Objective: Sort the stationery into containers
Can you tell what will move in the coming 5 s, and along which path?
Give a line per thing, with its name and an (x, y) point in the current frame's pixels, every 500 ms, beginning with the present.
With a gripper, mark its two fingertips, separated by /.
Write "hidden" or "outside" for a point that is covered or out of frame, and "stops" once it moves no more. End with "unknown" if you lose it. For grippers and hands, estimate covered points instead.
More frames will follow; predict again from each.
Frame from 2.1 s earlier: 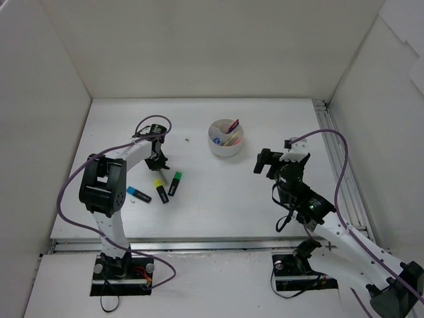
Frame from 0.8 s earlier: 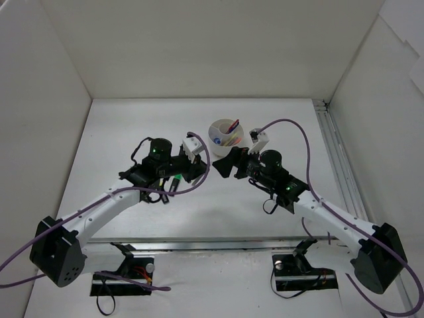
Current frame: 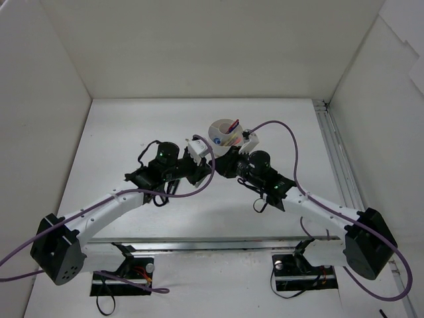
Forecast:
grey pen: (203, 178) hidden (239, 142) (232, 139) stops
yellow-capped highlighter: (161, 191) (161, 191) (161, 191) (161, 191) (161, 191) (161, 191) (161, 191) (161, 191) (161, 191) (165, 190) (190, 181)
robot's left gripper: (212, 169)/(212, 170) (206, 162)/(218, 176) (171, 162)/(192, 172) (147, 176)/(170, 176) (145, 178)/(166, 177) (145, 187)/(167, 183) (144, 193)/(165, 186) (150, 190)/(166, 182) (159, 187)/(167, 184) (161, 184)/(164, 183) (192, 176)/(196, 177)
robot's right gripper: (210, 163)/(211, 163) (214, 160)/(215, 160) (243, 133)/(244, 133) (239, 123)/(241, 123) (234, 123)/(235, 123) (227, 125)/(241, 126) (232, 131)/(253, 131) (238, 148)/(260, 147) (244, 154)/(267, 154) (244, 155)/(266, 155) (221, 169)/(239, 163)

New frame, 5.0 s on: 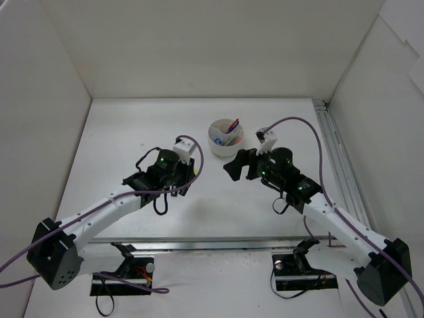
yellow-capped highlighter: (189, 180) (200, 189) (205, 186) (213, 169) (240, 133) (259, 108) (244, 113) (239, 121) stops
robot's left gripper: (190, 174)/(194, 175) (205, 185)/(207, 188) (205, 183)/(208, 186) (198, 173)/(211, 186) (143, 170)/(168, 167) (115, 189)/(135, 174) (122, 187)/(141, 173) stops
robot's right gripper: (224, 167)/(242, 162) (204, 183)/(218, 178) (204, 183)/(207, 182) (208, 175)/(209, 174) (243, 130)/(245, 129) (259, 104)/(261, 104) (242, 114)/(244, 113) (235, 118)/(236, 118) (239, 122)/(241, 122) (242, 118)/(244, 118) (240, 119)/(242, 119)

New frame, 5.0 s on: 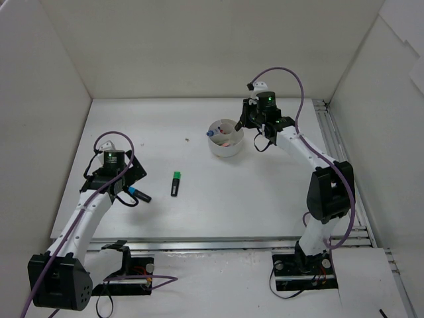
yellow-capped highlighter: (242, 122) (241, 124) (240, 127) (239, 127) (238, 128) stops
blue-capped highlighter: (139, 194) (139, 194) (139, 194) (139, 194) (139, 194) (139, 194) (139, 194) (139, 194) (141, 193) (159, 183) (189, 178)
robot's left gripper: (121, 185)/(141, 172) (120, 184)/(141, 172) (120, 185)/(141, 172) (120, 185)/(141, 172) (120, 185)/(141, 172) (120, 186)/(141, 173) (118, 192)/(137, 177) (123, 199)/(139, 183) (136, 191)/(140, 186) (157, 176)/(160, 175) (195, 171)/(198, 174)
robot's right gripper: (240, 119)/(242, 119) (239, 122)/(241, 121) (238, 127)/(240, 127) (238, 127)/(240, 127) (238, 126)/(240, 126) (231, 125)/(240, 124) (231, 126)/(252, 125) (240, 130)/(262, 129) (248, 132)/(271, 132) (247, 139)/(270, 137) (217, 162)/(234, 155)

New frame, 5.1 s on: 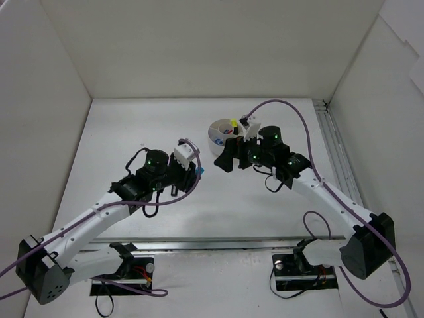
grey pen: hidden hidden hidden hidden (231, 140) (231, 140) (232, 138) (235, 135) stops
yellow-capped highlighter: (235, 127) (235, 127) (235, 127) (235, 127) (235, 127) (235, 127) (230, 126) (223, 124) stops
blue-capped highlighter: (193, 177) (201, 185) (205, 180) (209, 174) (249, 117) (245, 118) (237, 120) (230, 121) stops
green-capped highlighter: (176, 184) hidden hidden hidden (176, 184) (176, 184) (176, 184) (176, 184) (176, 184) (182, 179) (188, 174)
robot's left gripper: (197, 173)/(200, 176) (204, 180)/(206, 183) (204, 178)/(207, 182) (195, 169)/(213, 187) (160, 174)/(183, 181) (160, 178)/(181, 182) (163, 179)/(184, 183) (164, 179)/(185, 183) (169, 184)/(187, 187) (185, 178)/(185, 178) (187, 173)/(193, 175)
robot's right gripper: (215, 163)/(232, 157) (206, 169)/(216, 167) (204, 178)/(209, 177) (211, 170)/(213, 170) (249, 114)/(251, 114) (244, 116)/(246, 116) (239, 120)/(241, 120) (231, 122)/(243, 121) (236, 106)/(259, 106) (250, 123)/(273, 122) (241, 144)/(262, 141)

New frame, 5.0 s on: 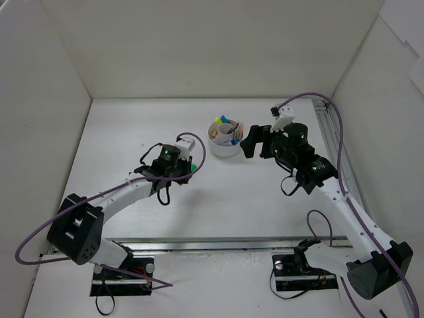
green-capped highlighter: (188, 174) (191, 174) (195, 175) (202, 175) (216, 174) (221, 177) (221, 176) (221, 172) (222, 143) (219, 114) (218, 109)
robot's left gripper: (189, 174)/(191, 175) (184, 175)/(195, 178) (190, 176)/(193, 177) (200, 177)/(203, 179) (211, 179)/(214, 181) (215, 179)/(218, 182) (213, 176)/(216, 178) (213, 175)/(216, 177) (175, 167)/(199, 175) (140, 172)/(166, 169) (136, 176)/(161, 172)
robot's right gripper: (241, 143)/(262, 140) (241, 149)/(262, 146) (241, 150)/(262, 147) (238, 157)/(259, 154) (222, 168)/(240, 164) (215, 165)/(227, 166) (215, 166)/(222, 167) (215, 164)/(217, 164) (221, 131)/(223, 130) (217, 104)/(219, 104) (213, 102)/(215, 101)

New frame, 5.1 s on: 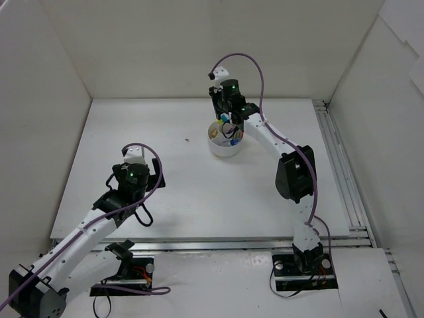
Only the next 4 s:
grey pen: (237, 133) (233, 138) (232, 139) (231, 140) (231, 140) (235, 137) (231, 140) stops
yellow-capped highlighter: (221, 123) hidden hidden (233, 125) (232, 125) (226, 121) (232, 124) stops
blue-capped highlighter: (227, 122) hidden hidden (236, 125) (236, 125) (231, 122) (236, 124) stops
green-capped highlighter: (217, 109) (219, 109) (221, 109) (236, 103) (239, 116) (237, 123) (237, 131) stops
robot's left gripper: (136, 177)/(160, 173) (138, 177)/(161, 173) (141, 176)/(164, 173) (144, 176)/(167, 174) (145, 176)/(168, 174) (146, 177)/(169, 176) (146, 177)/(169, 176) (144, 174)/(167, 173) (129, 178)/(153, 173)
robot's right gripper: (214, 102)/(216, 101) (216, 104)/(217, 103) (217, 103)/(219, 102) (232, 95)/(235, 94) (236, 109)/(238, 108) (232, 119)/(234, 119) (225, 120)/(239, 117) (241, 99)/(265, 96) (275, 154)/(299, 159)

